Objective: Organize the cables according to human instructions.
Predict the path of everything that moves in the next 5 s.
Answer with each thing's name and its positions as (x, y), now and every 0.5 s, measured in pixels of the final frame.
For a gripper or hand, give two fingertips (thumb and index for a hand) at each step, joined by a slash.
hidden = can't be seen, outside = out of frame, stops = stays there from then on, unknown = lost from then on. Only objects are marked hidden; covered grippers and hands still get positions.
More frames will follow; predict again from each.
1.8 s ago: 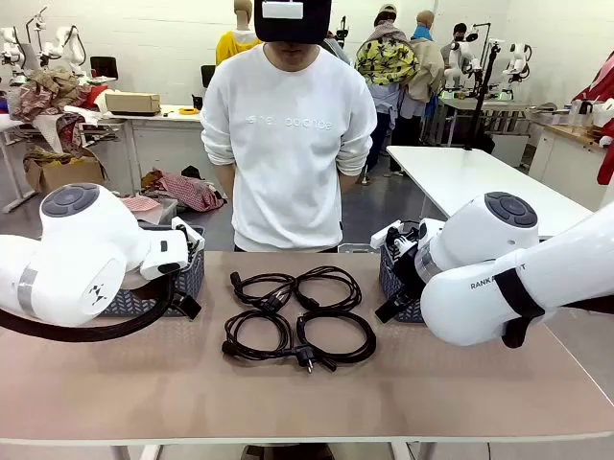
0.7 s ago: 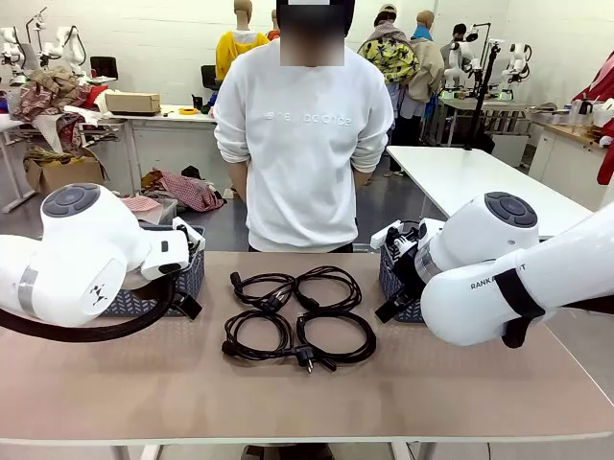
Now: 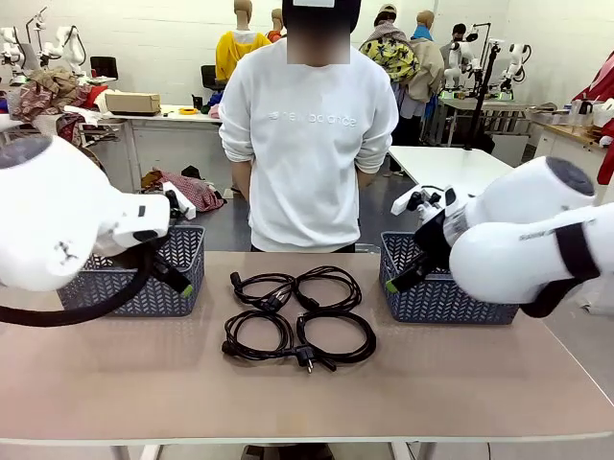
hand on the left: outside outside outside outside (248, 252)/(244, 261) (244, 240)/(237, 248) (194, 230)/(182, 246) (166, 232)/(152, 254) stops
robot's left gripper: (186, 291)/(159, 268) (153, 275)/(134, 253) (133, 270)/(119, 251) (133, 265)/(118, 247) (132, 266)/(118, 247) (132, 266)/(118, 248) (132, 266)/(117, 248) (132, 266)/(117, 248) (132, 266)/(117, 248) (145, 274)/(132, 252) (199, 322)/(196, 290)
robot's right gripper: (415, 264)/(391, 286) (434, 249)/(419, 271) (450, 248)/(441, 269) stops

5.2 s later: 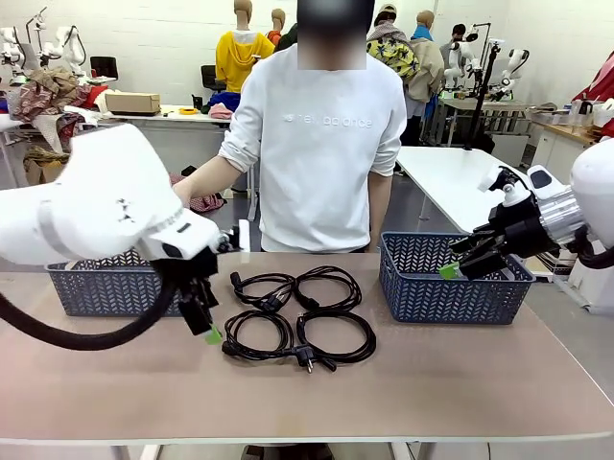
coiled black power cable: (263, 338) (263, 338) (263, 338) (263, 338) (263, 338) (263, 338) (263, 338) (263, 338) (263, 338) (262, 334) (251, 314)
robot's left gripper: (216, 339)/(215, 305) (240, 364)/(242, 329) (244, 364)/(246, 329) (245, 366)/(247, 330) (249, 371)/(252, 335) (261, 370)/(264, 335) (266, 370)/(269, 336) (268, 369)/(270, 342) (268, 362)/(268, 352) (267, 359)/(267, 354) (265, 350)/(266, 345)

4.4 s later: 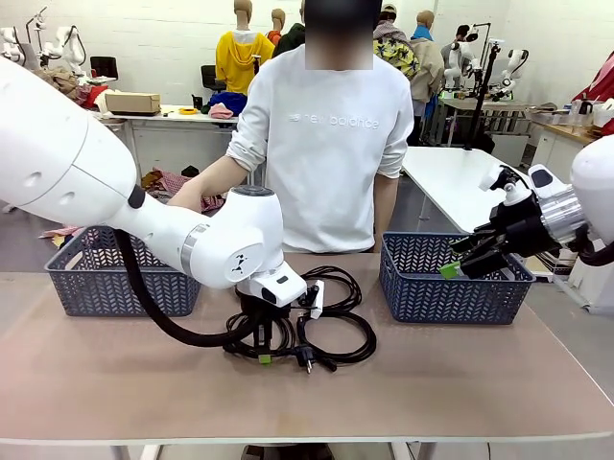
coiled black power cable: (264, 338) (253, 318) (243, 298) (219, 251) (207, 220) (177, 208) (154, 208) (151, 209) (150, 214) (139, 226) (130, 239)
coiled black power cable: (264, 290) (261, 287) (257, 284) (240, 286) (237, 295) stops
hand on the left: (180, 236)/(168, 257) outside outside (253, 244)/(247, 254) (260, 244)/(256, 255) outside outside outside outside outside outside
robot's left gripper: (268, 358)/(268, 355) (265, 355)/(266, 350) (255, 324)/(255, 319) (219, 255)/(219, 251) (216, 225)/(216, 221) (177, 214)/(177, 210) (152, 216)/(152, 212) (154, 218)/(153, 214) (153, 220)/(152, 216) (140, 235)/(140, 231) (133, 248)/(132, 244)

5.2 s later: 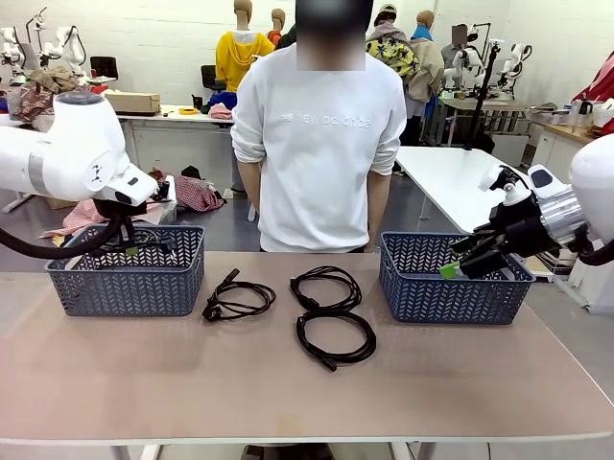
coiled black power cable: (128, 244) (128, 266) (129, 283) stops
hand on the left: outside outside outside outside outside outside outside (259, 252)/(255, 262) (255, 252)/(249, 261) (258, 237)/(254, 246) (212, 230)/(204, 245)
robot's left gripper: (131, 252)/(131, 248) (130, 260)/(128, 243) (129, 261)/(124, 236) (131, 258)/(126, 235) (133, 257)/(127, 234) (141, 256)/(135, 233) (173, 258)/(168, 234) (186, 289)/(187, 261) (182, 311)/(184, 281) stops

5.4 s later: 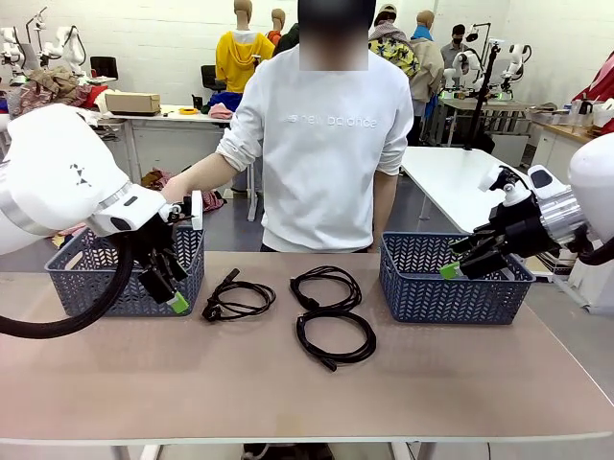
hand on the left: (165, 228)/(152, 249) (163, 227)/(150, 248) (166, 217)/(153, 238) (161, 220)/(148, 240) (156, 224)/(143, 243) (151, 227)/(139, 245) (149, 224)/(136, 242) (149, 224)/(136, 242) (150, 222)/(137, 240) stops
hand on the right: (370, 254)/(374, 264) (368, 254)/(372, 264) (366, 254)/(369, 264) (361, 254)/(365, 263) (357, 253)/(360, 263) stops
robot's left gripper: (184, 308)/(185, 278) (184, 308)/(185, 278) (184, 308)/(185, 278) (200, 302)/(195, 274) (226, 291)/(208, 265) (245, 288)/(221, 267) (248, 288)/(223, 266) (248, 289)/(223, 267) (249, 290)/(216, 274) (252, 294)/(215, 281) (248, 297)/(211, 287)

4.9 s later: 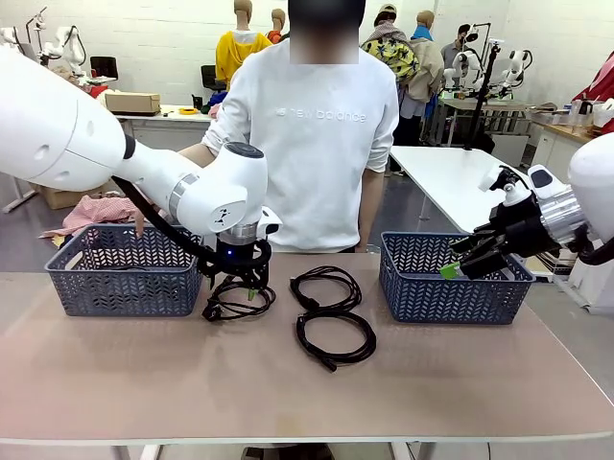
robot's left gripper: (250, 297)/(213, 287) (246, 298)/(209, 288) (246, 298)/(209, 288) (249, 302)/(212, 292) (246, 302)/(210, 293) (243, 303)/(207, 295) (241, 305)/(205, 297) (241, 307)/(205, 300) (236, 309)/(208, 304) (230, 308)/(214, 305) (221, 306)/(220, 306)

